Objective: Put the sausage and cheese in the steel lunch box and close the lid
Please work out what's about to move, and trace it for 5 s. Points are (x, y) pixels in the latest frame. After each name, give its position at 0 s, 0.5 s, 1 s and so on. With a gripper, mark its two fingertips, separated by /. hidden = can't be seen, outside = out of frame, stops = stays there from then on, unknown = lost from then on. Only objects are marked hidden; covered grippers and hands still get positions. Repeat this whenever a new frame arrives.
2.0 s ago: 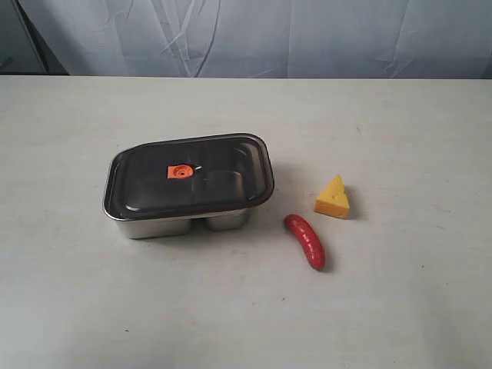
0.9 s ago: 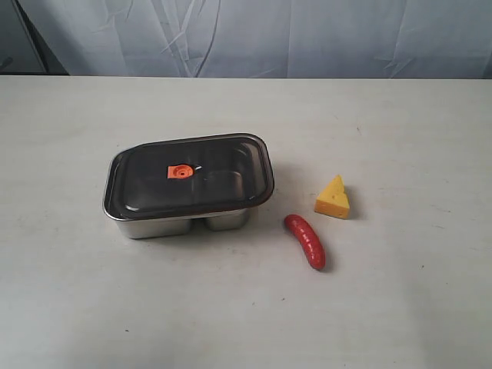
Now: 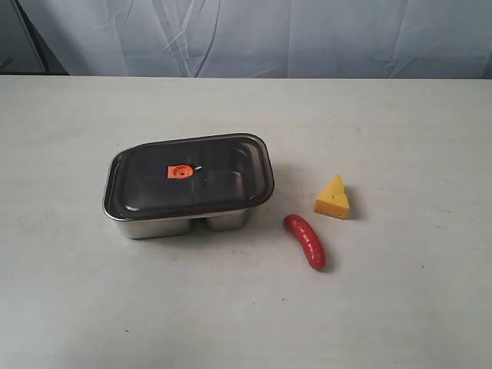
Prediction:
dark transparent lid with orange valve: (189, 175) (189, 175) (189, 175) (189, 175) (189, 175) (185, 161) (183, 112) (313, 55) (429, 90) (442, 180) (455, 269)
robot's right gripper: outside (322, 173)/(322, 173) (282, 169)/(287, 176) (278, 169)/(292, 183) (260, 177)/(273, 192) (248, 178)/(255, 186) (242, 118)/(247, 123) (379, 33)/(392, 28) (483, 202)/outside (420, 302)/(433, 295) (345, 277)/(382, 271)

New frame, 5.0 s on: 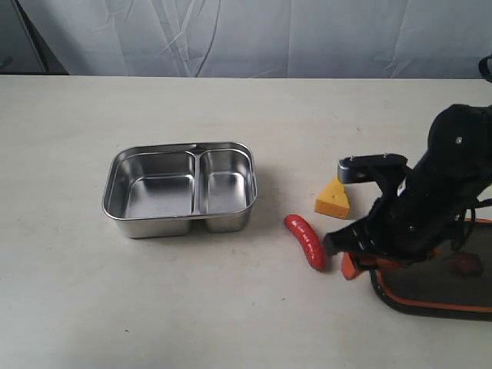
red sausage: (307, 240) (307, 240) (309, 239) (290, 199) (209, 155) (158, 183) (181, 189) (185, 191) stops
yellow cheese wedge: (333, 198) hidden hidden hidden (333, 198) (333, 198) (333, 198) (333, 198) (331, 199) (303, 193) (258, 182)
robot's right gripper: (345, 277)/(382, 271) (301, 237)/(334, 226) (304, 253)/(325, 245) (297, 201)/(320, 193) (193, 167)/(213, 156) (152, 197)/(173, 183) (273, 146)/(298, 132) (308, 190)/(346, 180) (310, 215)/(343, 207) (304, 169)/(338, 162) (224, 183)/(253, 166)

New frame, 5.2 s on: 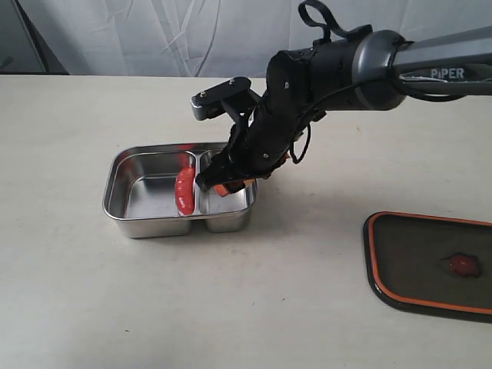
dark transparent lid with orange valve: (450, 266) (450, 266) (450, 266) (450, 266) (450, 266) (450, 266) (444, 241) (436, 199) (408, 167) (350, 149) (317, 144)
yellow cheese wedge: (240, 178) (238, 179) (237, 179) (235, 180) (231, 189) (226, 199) (224, 203) stops
robot's right gripper: (220, 189)/(248, 173) (216, 190)/(244, 175) (216, 195)/(245, 181) (210, 187)/(244, 171) (307, 215)/(346, 193) (349, 299)/(389, 283) (360, 291)/(372, 286) (354, 211)/(365, 208) (327, 177)/(339, 175) (267, 147)/(278, 147) (263, 151)/(274, 151)

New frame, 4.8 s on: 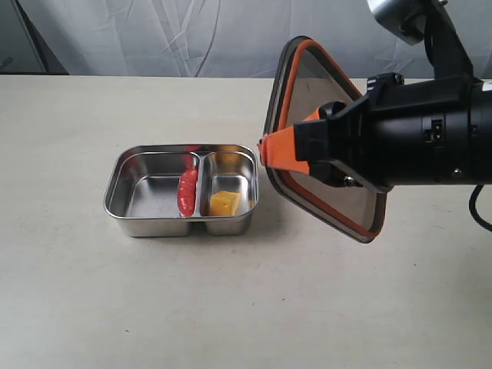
dark transparent lid with orange valve: (327, 141) (297, 142) (244, 115) (156, 106) (70, 108) (49, 88) (20, 80) (38, 116) (51, 125) (65, 139) (65, 151)
robot's left gripper: outside outside (51, 212)/(52, 213) (62, 159)/(92, 201) (44, 138)/(75, 164) (26, 126)/(40, 136) outside outside/(9, 133) (11, 127)/(22, 142) (19, 135)/(29, 151) (53, 145)/(61, 162)
robot's right gripper: (264, 148)/(275, 148) (228, 125)/(238, 128) (195, 96)/(205, 102) (46, 76)/(63, 81) outside outside (40, 122)/(51, 124) (35, 105)/(66, 123) (70, 88)/(95, 112) (78, 117)/(95, 142) (23, 141)/(45, 168)

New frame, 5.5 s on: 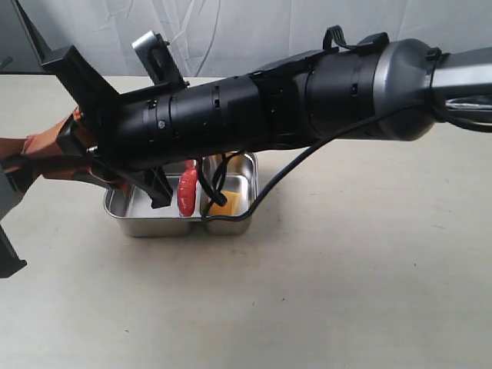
dark transparent lid with orange valve: (65, 164) (69, 157) (77, 142) (87, 126) (111, 114) (155, 134) (173, 148) (175, 147) (171, 150) (175, 156) (178, 159)
robot's left gripper: (51, 144)/(59, 160) (49, 144)/(57, 160) (62, 147)/(70, 164) (63, 145)/(74, 169) (31, 122)/(66, 164) (14, 88)/(55, 111) (96, 135)/(120, 156) (115, 99)/(132, 114) (121, 120)/(142, 141) (143, 171)/(144, 171) (146, 174)/(146, 174)
robot's right gripper: (26, 152)/(45, 171) (34, 146)/(54, 161) (68, 109)/(104, 143) (87, 111)/(102, 126) (141, 91)/(149, 100) (189, 104)/(195, 110) (209, 132)/(215, 138) (206, 129)/(212, 136) (202, 136)/(209, 143) (209, 145)/(216, 150) (213, 152)/(222, 158)

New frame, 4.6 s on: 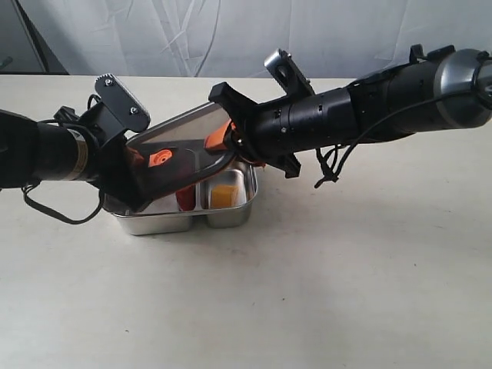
dark transparent lid with orange valve: (176, 158) (178, 160) (180, 165) (182, 170) (184, 175) stops
robot's left gripper: (144, 173)/(145, 173) (146, 174)/(146, 175) (149, 176)/(149, 177) (150, 179)/(151, 179) (151, 179)/(151, 179) (151, 177)/(151, 177) (122, 54)/(122, 54) outside outside outside outside
robot's right gripper: (210, 147)/(217, 152) (214, 152)/(222, 158) (211, 161)/(245, 177) (240, 160)/(278, 164) (255, 163)/(256, 163) (247, 184)/(248, 184) (261, 102)/(261, 102) (344, 115)/(344, 115) (369, 184)/(369, 184) stops

